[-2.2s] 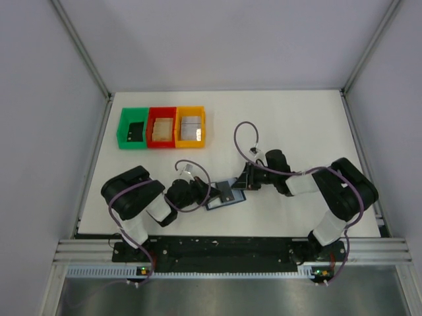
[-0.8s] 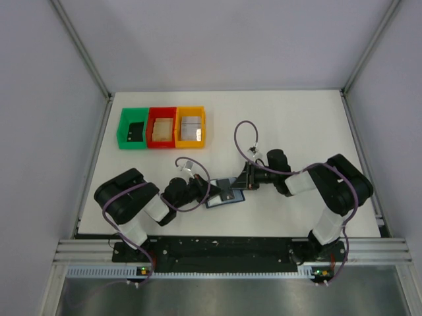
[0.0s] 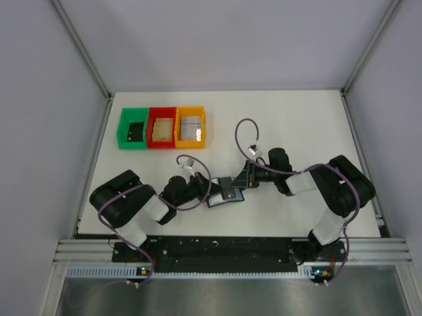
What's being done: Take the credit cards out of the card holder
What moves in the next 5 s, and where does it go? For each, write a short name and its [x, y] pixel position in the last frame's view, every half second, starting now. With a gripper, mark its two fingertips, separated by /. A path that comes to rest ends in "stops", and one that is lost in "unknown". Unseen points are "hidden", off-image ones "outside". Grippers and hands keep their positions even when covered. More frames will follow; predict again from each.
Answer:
blue card holder: [224, 192] [224, 192] [223, 193] [223, 193] [221, 192] [219, 190] [220, 189] [221, 187] [223, 168] stops
black credit card: [227, 188] [227, 188] [226, 189] [226, 190] [225, 189] [224, 187] [224, 185] [225, 184] [227, 165] stops
robot's left gripper: [226, 188]/[226, 188] [225, 189]/[226, 188] [224, 190]/[225, 189] [224, 191]/[225, 191] [224, 192]/[224, 192] [221, 188]/[221, 188] [221, 188]/[221, 188] [222, 185]/[222, 185] [225, 164]/[225, 164] stops
robot's right gripper: [230, 185]/[231, 186] [230, 185]/[230, 185] [230, 186]/[230, 186] [231, 187]/[231, 187] [231, 188]/[231, 188] [234, 184]/[234, 184] [234, 184]/[235, 185] [234, 179]/[237, 180] [234, 165]/[238, 165] [232, 163]/[234, 164] [234, 164]/[234, 164]

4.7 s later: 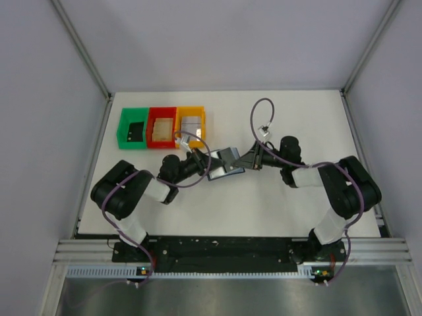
blue card holder: [225, 164] [224, 169] [221, 175] [222, 177] [225, 178] [230, 179] [239, 180] [244, 181] [248, 182] stops
black credit card: [228, 160] [227, 164] [226, 169] [227, 171] [230, 172] [225, 175] [217, 178] [217, 174] [218, 171] [223, 169] [222, 165]
robot's left gripper: [226, 161]/[226, 161] [225, 165]/[225, 165] [217, 172]/[217, 172] [224, 173]/[224, 173] [227, 174]/[227, 174] [224, 176]/[224, 176] [214, 180]/[214, 180] [212, 179]/[212, 179] [214, 171]/[214, 171] [219, 171]/[219, 171] [220, 171]/[220, 171]
robot's right gripper: [233, 163]/[233, 163] [234, 166]/[234, 166] [238, 166]/[238, 166] [234, 165]/[235, 167] [233, 166]/[233, 166] [236, 166]/[236, 166] [238, 172]/[238, 172] [252, 168]/[256, 169] [246, 161]/[255, 159] [226, 159]/[229, 155] [224, 162]/[224, 162]

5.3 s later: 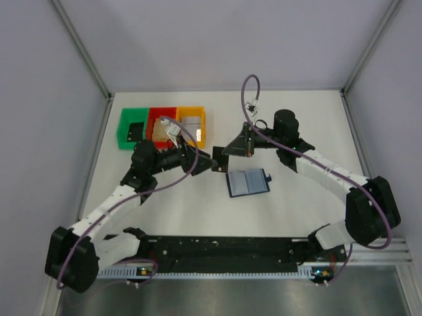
black credit card: [220, 159] [216, 137] [215, 129] [216, 128] [206, 127] [185, 130] [154, 129] [130, 126] [129, 125] [132, 128] [134, 132]
robot's left gripper: [210, 155]/[217, 161] [195, 140]/[204, 145] [201, 139]/[209, 141] [202, 125]/[208, 127] [202, 125]/[203, 125] [188, 127]/[188, 127] [153, 124]/[153, 124] [124, 123]/[124, 123] [121, 115]/[121, 115] [128, 122]/[128, 122] [121, 122]/[131, 121]
robot's right gripper: [222, 152]/[222, 152] [220, 131]/[220, 131] [224, 121]/[224, 121] [223, 122]/[223, 122] [222, 126]/[223, 124] [219, 143]/[227, 138] [220, 164]/[229, 156] [222, 174]/[231, 164] [222, 178]/[230, 168] stops

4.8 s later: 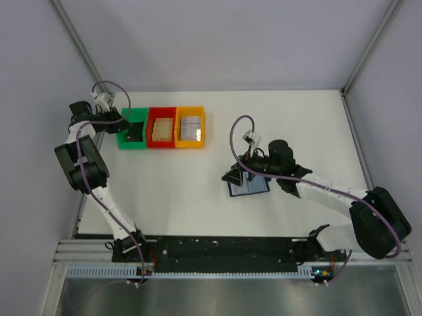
robot's left gripper: [128, 126]/[132, 125] [113, 109]/[127, 108] [176, 124]/[191, 125] [227, 161]/[234, 163] [239, 172]/[245, 172] [237, 182]/[239, 182] [235, 189]/[236, 189] [229, 195]/[231, 194] [226, 182]/[229, 181] [235, 182]/[238, 182] [233, 188]/[235, 187]
robot's right gripper: [222, 178]/[231, 168] [228, 175]/[240, 167] [248, 177]/[261, 173] [252, 179]/[262, 177] [253, 180]/[263, 179] [250, 182]/[260, 182] [244, 184]/[252, 183] [232, 186]/[239, 185] [241, 176]/[250, 175] [249, 180]/[258, 180] [246, 183]/[255, 183]

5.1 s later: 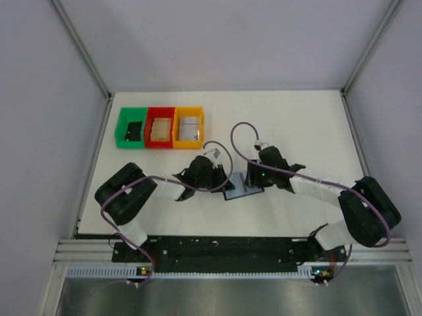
blue card holder: [243, 185] [236, 186] [231, 188] [229, 187] stops
robot's left gripper: [233, 188]/[235, 187] [233, 188]/[235, 188] [228, 190]/[231, 189] [214, 190]/[216, 189] [210, 191]/[211, 191] [213, 193]/[213, 192] stops
robot's right gripper: [245, 183]/[254, 183] [240, 184]/[246, 184] [234, 182]/[238, 182] [225, 180]/[228, 180] [221, 179]/[226, 178] [234, 180]/[241, 179] [233, 184]/[240, 183] [231, 185]/[237, 184] [223, 183]/[227, 182] [223, 181]/[227, 181] [229, 183]/[238, 181]

